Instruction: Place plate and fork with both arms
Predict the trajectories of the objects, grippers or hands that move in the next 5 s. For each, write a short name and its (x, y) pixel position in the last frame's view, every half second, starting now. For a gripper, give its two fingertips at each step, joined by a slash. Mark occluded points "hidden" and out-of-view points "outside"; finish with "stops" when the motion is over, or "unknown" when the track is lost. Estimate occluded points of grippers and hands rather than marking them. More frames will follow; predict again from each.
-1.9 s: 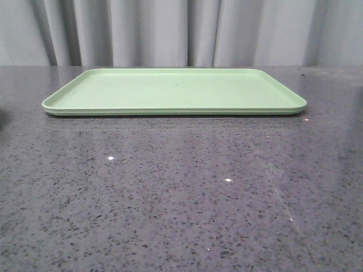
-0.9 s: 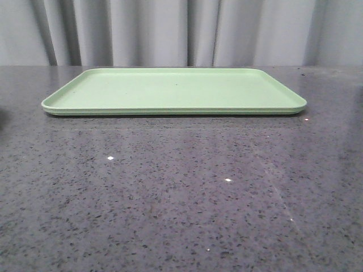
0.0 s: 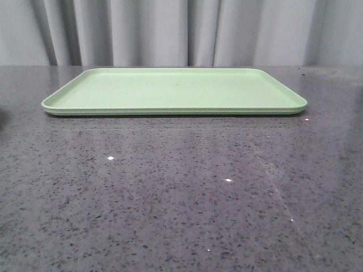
cream plate: hidden hidden hidden hidden hidden hidden hidden (1, 96) (0, 102) (8, 32) (68, 25)

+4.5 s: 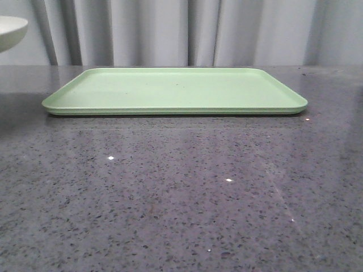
cream plate: (8, 32) (68, 25) (127, 17) (146, 34) (155, 56) (163, 78) (165, 85) stops
yellow fork: hidden hidden (159, 6) (165, 26) (171, 51) (177, 75) (179, 83) stops
light blue spoon: hidden hidden (140, 7) (146, 27) (152, 51) (159, 75) (161, 82) stops
left gripper: outside outside (82, 32)/(88, 23) (89, 49)/(96, 41) (98, 69)/(105, 62) (108, 89)/(114, 84) (107, 94)/(120, 85) (96, 77)/(123, 61) outside outside outside

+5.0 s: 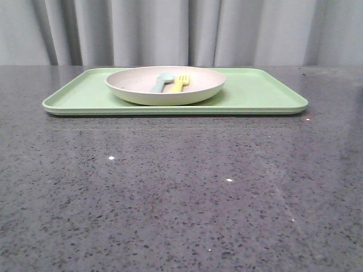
yellow fork: (179, 84) (179, 84) (179, 84) (179, 84) (179, 84) (180, 84) (182, 84) (184, 83) (186, 75) (205, 50) (244, 44)
right gripper: outside outside (197, 3)/(237, 10) (173, 47)/(211, 49) (166, 73)/(202, 73) (167, 85)/(200, 85) (171, 89)/(197, 88) (176, 92)/(194, 90) (180, 84)/(189, 82) (199, 60)/(209, 56) (239, 54)/(250, 50)

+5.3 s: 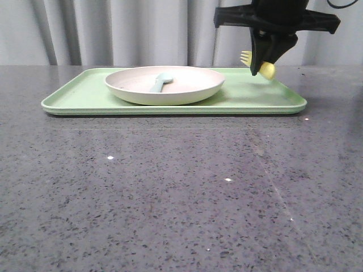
yellow fork: (259, 65) (248, 80) (249, 85) (248, 91) (246, 92) (244, 93) (242, 94) stops
right gripper: (254, 75)/(265, 71) (243, 90)/(254, 86) (243, 97)/(255, 93) (243, 102)/(256, 98) (241, 101)/(255, 99) (240, 100)/(255, 99) (253, 65)/(278, 64) (278, 7)/(316, 6) outside outside outside

